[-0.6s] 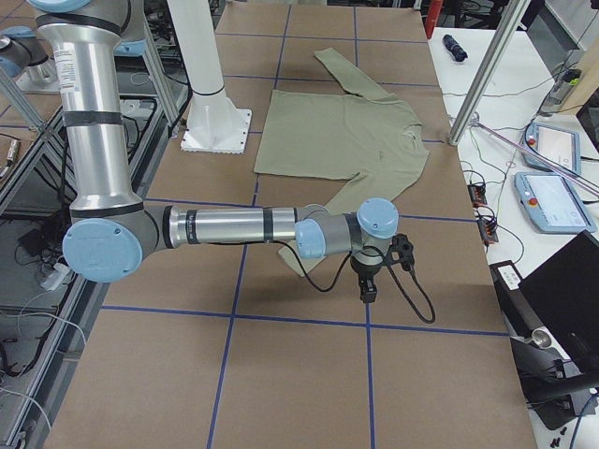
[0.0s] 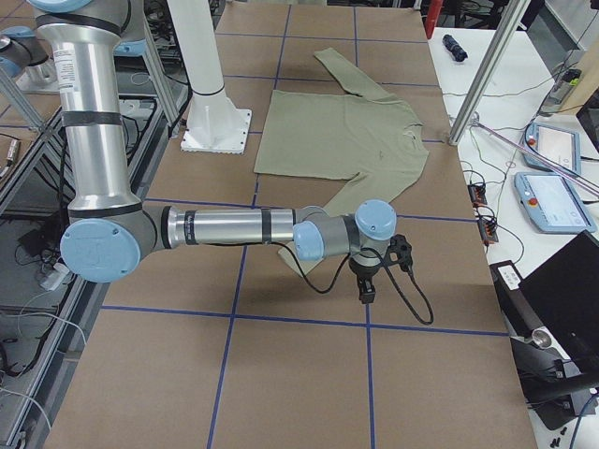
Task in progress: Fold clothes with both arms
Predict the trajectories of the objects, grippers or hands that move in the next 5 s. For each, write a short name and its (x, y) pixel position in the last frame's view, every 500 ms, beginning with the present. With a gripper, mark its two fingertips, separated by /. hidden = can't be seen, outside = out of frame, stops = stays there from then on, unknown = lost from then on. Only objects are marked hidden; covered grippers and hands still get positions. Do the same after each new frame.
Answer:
right gripper: (367, 303)/(367, 299) (351, 295)/(351, 291) (335, 286)/(335, 282) (321, 284)/(323, 280) (309, 283)/(312, 279) (297, 282)/(301, 278) (295, 282)/(300, 278) (294, 282)/(298, 278) (293, 281)/(297, 278) (291, 277)/(294, 274) (294, 267)/(296, 265)

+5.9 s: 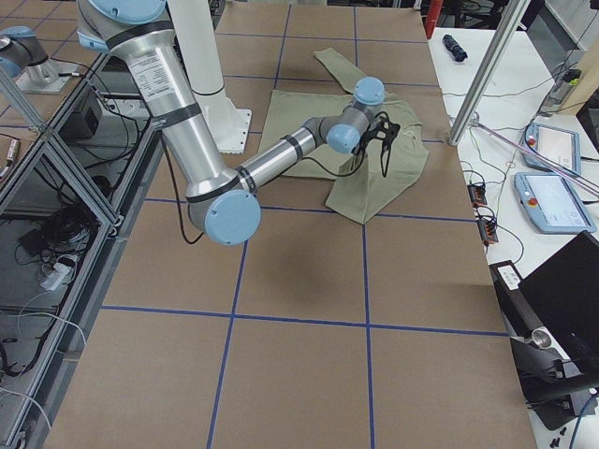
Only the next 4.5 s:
right gripper: (365, 153)/(368, 152) (383, 89)/(386, 88) (379, 77)/(382, 76) (372, 71)/(375, 70) (366, 70)/(370, 69) (361, 75)/(366, 74) (364, 85)/(369, 84) (369, 96)/(375, 95) (372, 102)/(378, 101) (373, 104)/(379, 103)

